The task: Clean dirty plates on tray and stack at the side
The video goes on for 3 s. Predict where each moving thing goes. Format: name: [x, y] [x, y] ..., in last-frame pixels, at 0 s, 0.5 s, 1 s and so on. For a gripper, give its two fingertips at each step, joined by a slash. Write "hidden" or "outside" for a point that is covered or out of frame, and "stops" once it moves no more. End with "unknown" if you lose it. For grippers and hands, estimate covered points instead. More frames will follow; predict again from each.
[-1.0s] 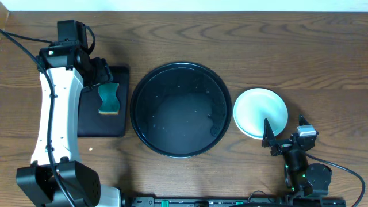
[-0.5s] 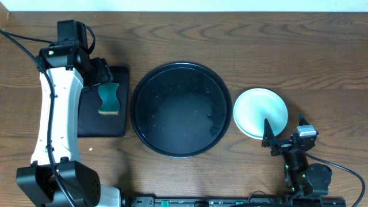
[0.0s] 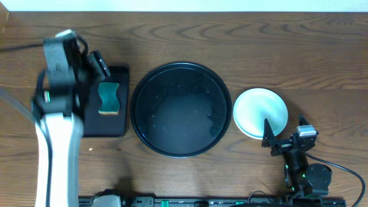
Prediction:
robot's left gripper: [73, 69]/[99, 59] [86, 112]/[111, 104] [94, 122]/[118, 116] stops

